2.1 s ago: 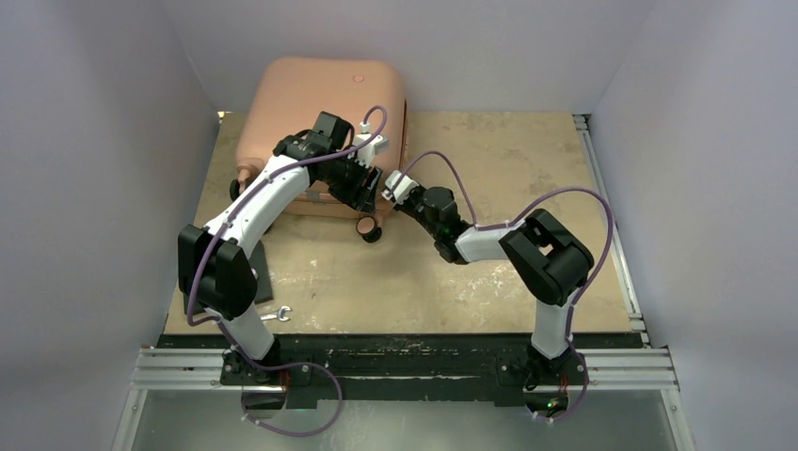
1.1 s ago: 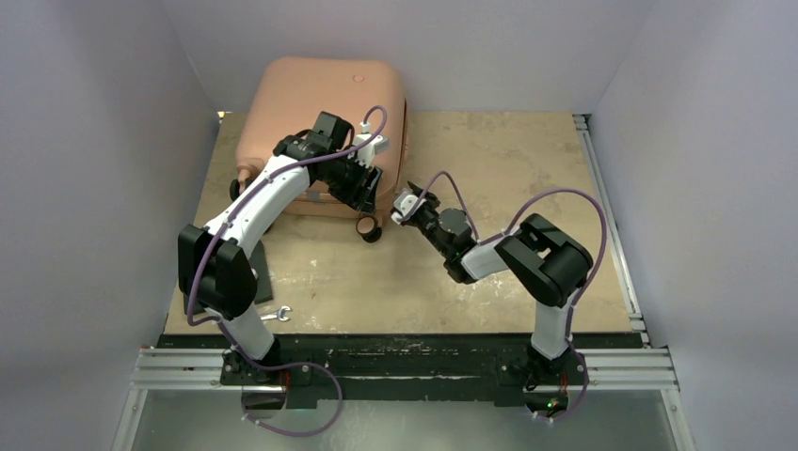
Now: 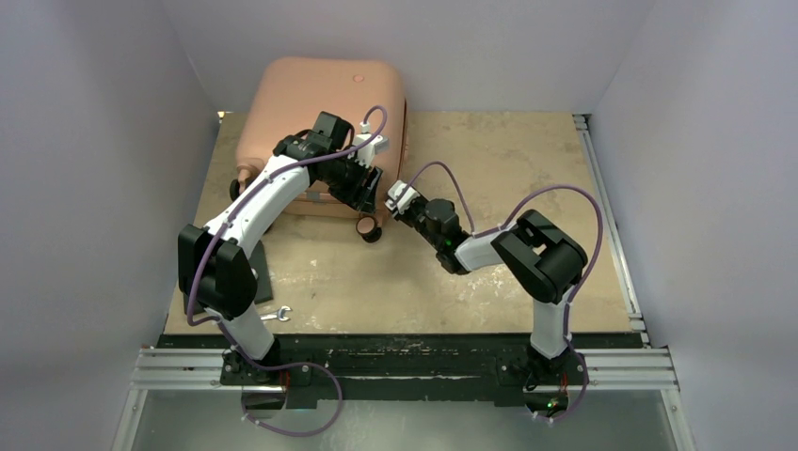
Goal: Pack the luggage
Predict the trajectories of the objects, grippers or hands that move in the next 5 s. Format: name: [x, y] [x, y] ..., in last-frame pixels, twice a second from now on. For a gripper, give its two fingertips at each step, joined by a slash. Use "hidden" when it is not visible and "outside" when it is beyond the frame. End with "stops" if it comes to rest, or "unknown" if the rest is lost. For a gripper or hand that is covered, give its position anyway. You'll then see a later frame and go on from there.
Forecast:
robot's right gripper: [395, 197]/[401, 190] [396, 193]/[398, 191] [397, 192]/[397, 192] [411, 164]/[411, 164] [400, 178]/[405, 172] [396, 183]/[399, 173] [399, 197]/[400, 185] [403, 217]/[404, 204] [389, 202]/[397, 182] [383, 200]/[393, 182] [391, 207]/[400, 188]

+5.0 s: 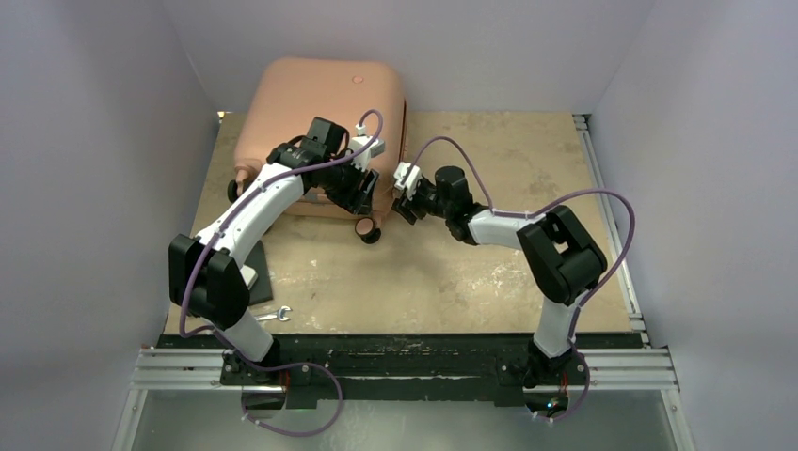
robot's right gripper: [391, 207]/[401, 189] [393, 202]/[402, 187] [394, 199]/[395, 197] [397, 197]/[398, 195] [418, 168]/[418, 168] [392, 201]/[399, 188] [390, 206]/[400, 193] [395, 202]/[400, 196] stops

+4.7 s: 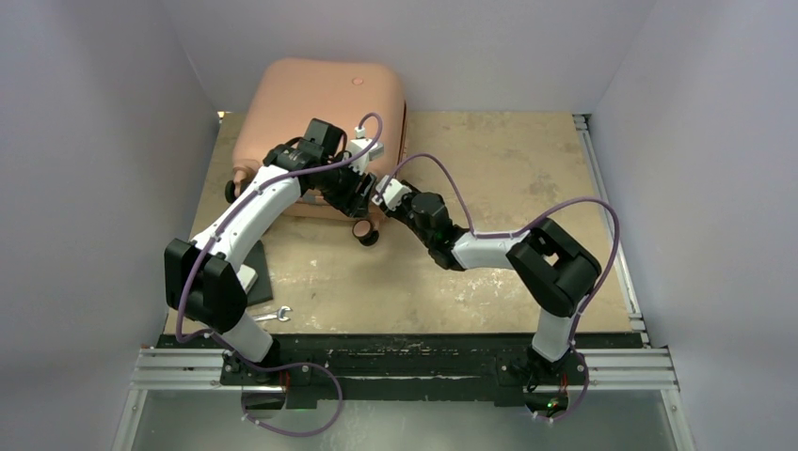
robot's left gripper: [354, 204]/[367, 214] [354, 204]/[367, 214] [352, 205]/[366, 215] [350, 205]/[364, 216] [348, 206]/[362, 217] [344, 208]/[357, 221] [338, 220]/[349, 234] [338, 222]/[349, 237] [336, 223]/[348, 238] [339, 220]/[351, 235] [342, 221]/[353, 236]
robot's right gripper: [393, 197]/[402, 187] [396, 193]/[396, 193] [393, 206]/[407, 188] [388, 202]/[403, 185] [383, 208]/[388, 200] [388, 204]/[388, 204] [385, 211]/[385, 211] [378, 224]/[379, 221] [378, 222]/[378, 222] [391, 208]/[391, 208] [402, 186]/[402, 186]

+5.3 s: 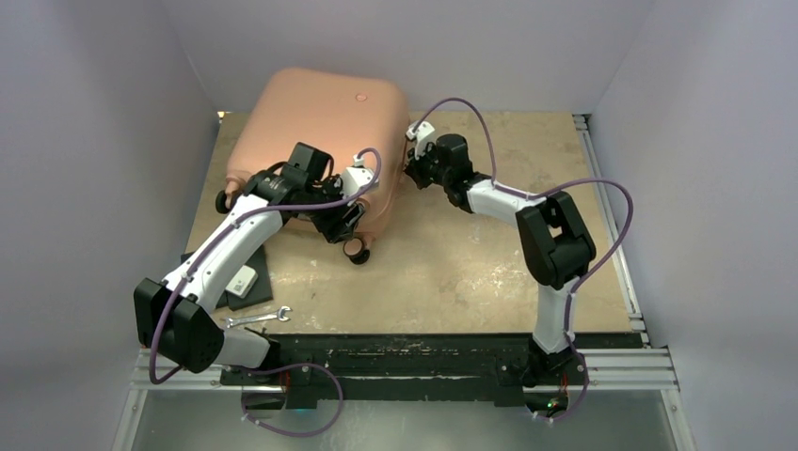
pink hard-shell suitcase: [322, 154] [326, 156] [335, 159] [344, 162] [389, 168] [390, 169] [390, 169] [387, 168] [375, 167] [358, 166] [356, 166]
robot's left gripper: [344, 222]/[354, 239] [346, 224]/[354, 241] [349, 224]/[356, 242] [350, 236]/[354, 255] [341, 244]/[341, 245] [327, 204]/[328, 204] [309, 195]/[310, 196] [280, 187]/[281, 187] [265, 164]/[266, 165] [257, 137]/[263, 139] [238, 141]/[277, 161]
robot's right gripper: [408, 169]/[408, 169] [414, 139]/[414, 139] [416, 128]/[416, 128] [445, 146]/[445, 146] [500, 170]/[500, 170] [500, 175]/[500, 175] [504, 131]/[512, 129] [481, 137]/[487, 134] [470, 145]/[476, 142] [451, 171]/[462, 161] [451, 196]/[475, 168]

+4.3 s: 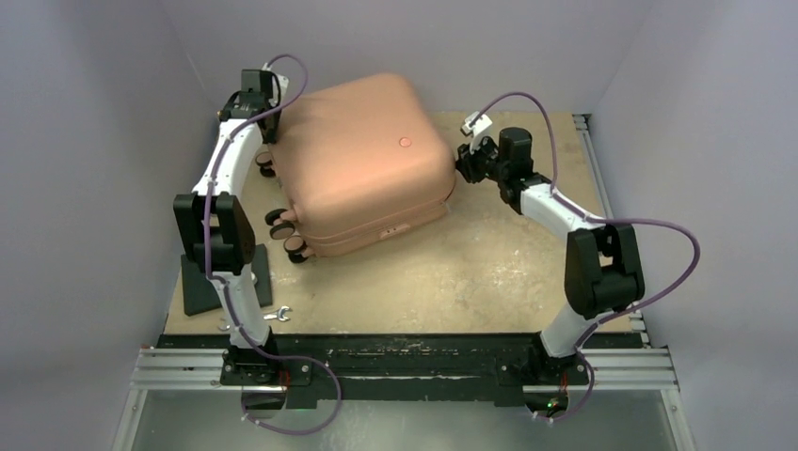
robot's left gripper: [258, 137]/[260, 137] [230, 129]/[271, 144] [265, 180]/[294, 203] [269, 203]/[293, 232] [281, 208]/[295, 231] [288, 217]/[296, 232] stops
robot's right gripper: [452, 165]/[458, 159] [448, 185]/[459, 172] [455, 184]/[483, 153] [440, 220]/[460, 190] [437, 222]/[456, 193] [437, 223]/[455, 198] [437, 209]/[447, 195] [435, 215]/[443, 201] [429, 217]/[437, 201] [443, 215]/[450, 202] [442, 218]/[447, 206]

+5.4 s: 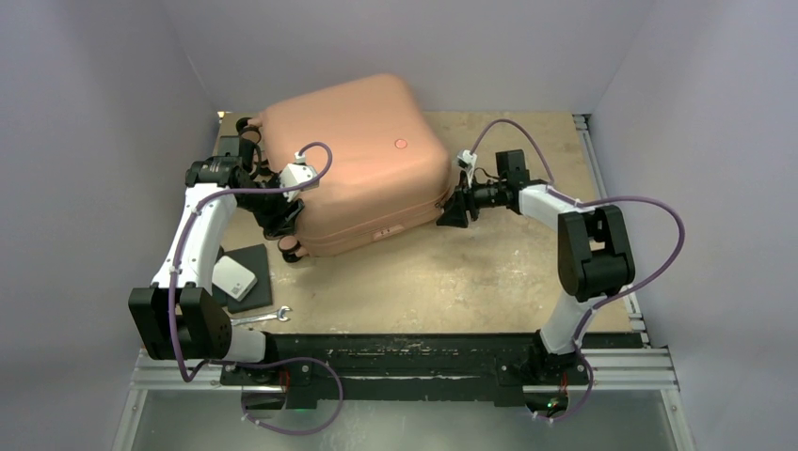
robot's left gripper: [288, 216]/[296, 230] [288, 216]/[296, 230] [288, 216]/[296, 230] [288, 213]/[296, 227] [285, 211]/[299, 237] [299, 218]/[308, 234] [309, 221]/[316, 235] [306, 220]/[313, 234] [304, 222]/[311, 237] [295, 225]/[301, 242] [288, 232]/[293, 251]
robot's right gripper: [435, 222]/[439, 211] [433, 220]/[435, 214] [432, 215]/[432, 215] [449, 201]/[449, 201] [457, 192]/[457, 192] [456, 191]/[456, 191] [467, 187]/[467, 187] [470, 178]/[470, 178] [461, 159]/[461, 159] [449, 154]/[449, 154] [449, 166]/[449, 166]

